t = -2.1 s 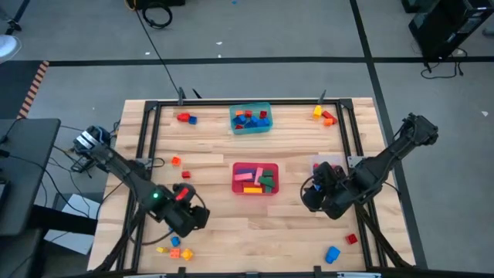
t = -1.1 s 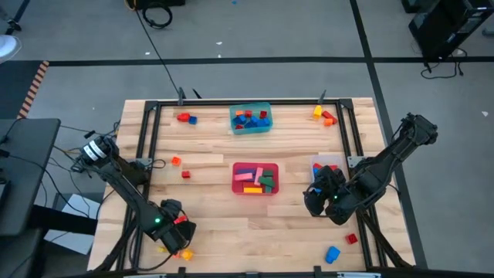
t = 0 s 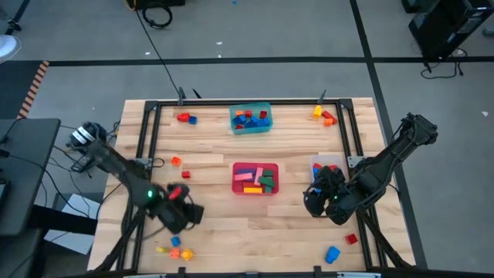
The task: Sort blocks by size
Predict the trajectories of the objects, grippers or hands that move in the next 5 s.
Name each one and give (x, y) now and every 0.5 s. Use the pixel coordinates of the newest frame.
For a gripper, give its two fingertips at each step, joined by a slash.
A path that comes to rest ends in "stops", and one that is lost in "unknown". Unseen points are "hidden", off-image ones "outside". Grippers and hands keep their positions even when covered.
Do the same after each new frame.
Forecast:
robot's left gripper: (190, 211)/(195, 212) (215, 144)/(218, 147) (238, 113)/(240, 116) (239, 117)/(242, 122) (239, 116)/(244, 122) (232, 102)/(238, 110) (191, 102)/(198, 109) (177, 120)/(183, 127) (179, 112)/(183, 120) stops
robot's right gripper: (304, 194)/(311, 186) (299, 181)/(307, 175) (293, 169)/(302, 167) (288, 168)/(297, 167) (287, 167)/(296, 166) (287, 167)/(296, 166) (287, 165)/(295, 163) (287, 162)/(295, 160) stops

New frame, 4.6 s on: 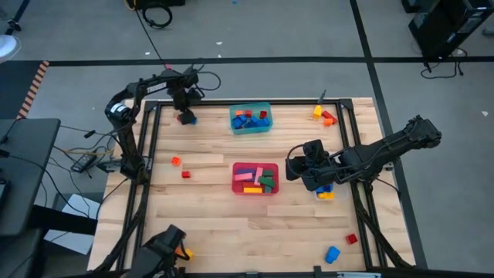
large red block: (183, 117) (183, 117) (183, 117) (186, 116) (207, 127) (239, 146) (271, 166) (283, 172) (284, 170) (287, 171) (295, 171)
robot's left gripper: (184, 113)/(187, 121) (181, 113)/(185, 121) (183, 115)/(185, 120) (182, 117)/(187, 120) (199, 117)/(204, 121) (237, 144)/(241, 148) (273, 165)/(276, 170) (282, 170)/(284, 174) (282, 168)/(285, 172) (281, 168)/(284, 173) (281, 163)/(285, 170)
robot's right gripper: (287, 161)/(295, 158) (287, 161)/(295, 158) (287, 161)/(295, 158) (289, 166)/(297, 161) (305, 180)/(312, 173) (297, 186)/(297, 178) (295, 167)/(292, 160) (288, 171)/(286, 164) (284, 168)/(282, 162) (283, 170)/(281, 164) (289, 167)/(288, 164)

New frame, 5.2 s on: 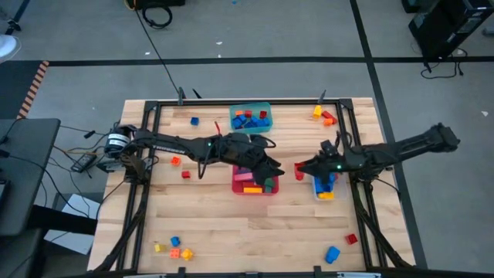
large red block: (299, 171) (310, 168) (320, 166) (320, 166) (320, 166) hidden hidden hidden hidden hidden hidden
robot's left gripper: (281, 164)/(284, 172) (281, 165)/(284, 173) (280, 165)/(284, 173) (279, 165)/(283, 173) (268, 155)/(273, 163) (215, 147)/(223, 153) (187, 186)/(197, 191) (180, 189)/(190, 195) (169, 196)/(184, 205) (160, 231)/(177, 234) (152, 246)/(167, 252)
robot's right gripper: (297, 168)/(297, 165) (320, 165)/(324, 163) (320, 165)/(325, 163) (321, 168)/(328, 163) (314, 159)/(320, 154) (302, 174)/(307, 168) stops

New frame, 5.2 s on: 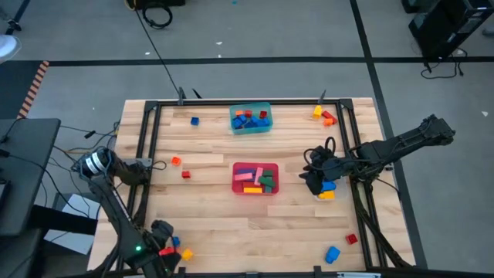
robot's left gripper: (153, 244)/(166, 253) (157, 241)/(163, 257) (158, 241)/(161, 258) (161, 241)/(163, 258) (163, 243)/(166, 258) (163, 247)/(165, 257) (163, 249)/(164, 256) (161, 246)/(162, 253) (174, 226)/(176, 233) (223, 187)/(224, 194) (258, 167)/(259, 174)

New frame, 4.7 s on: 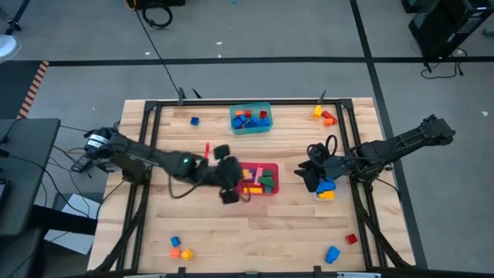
long yellow block: (245, 174) (262, 172) (267, 170) stops
robot's left gripper: (242, 170)/(243, 177) (263, 170)/(264, 177) (262, 167)/(265, 176) (266, 162)/(268, 172) (245, 170)/(247, 180) (211, 173)/(212, 182) (205, 175)/(205, 185) stops
robot's right gripper: (294, 172)/(298, 167) (294, 172)/(298, 167) (294, 173)/(298, 167) (294, 174)/(298, 168) (288, 169)/(291, 162) (291, 190)/(298, 185) (312, 218)/(321, 216) (337, 248)/(350, 248) (332, 254)/(346, 252) (326, 245)/(339, 242) (331, 260)/(344, 257)

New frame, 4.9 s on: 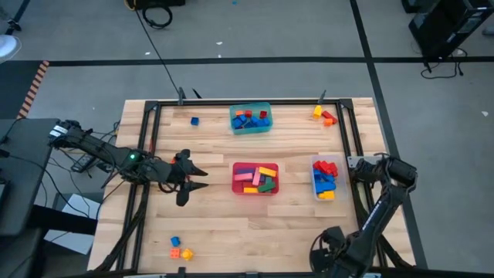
robot's left gripper: (208, 175)/(208, 185) (208, 175)/(209, 185) (209, 175)/(209, 185) (210, 175)/(210, 185) (210, 175)/(210, 185) (210, 175)/(210, 185) (210, 175)/(210, 185) (207, 170)/(207, 180) (199, 155)/(201, 164) (198, 144)/(201, 152) (197, 142)/(201, 150)
robot's right gripper: (331, 259)/(344, 256) (330, 264)/(343, 261) (327, 267)/(339, 264) (330, 254)/(337, 253) (320, 192)/(327, 191) (322, 184)/(329, 183) (319, 184)/(337, 184) (310, 163)/(327, 164) (311, 117)/(327, 119) (311, 102)/(325, 104) (309, 110)/(321, 111)

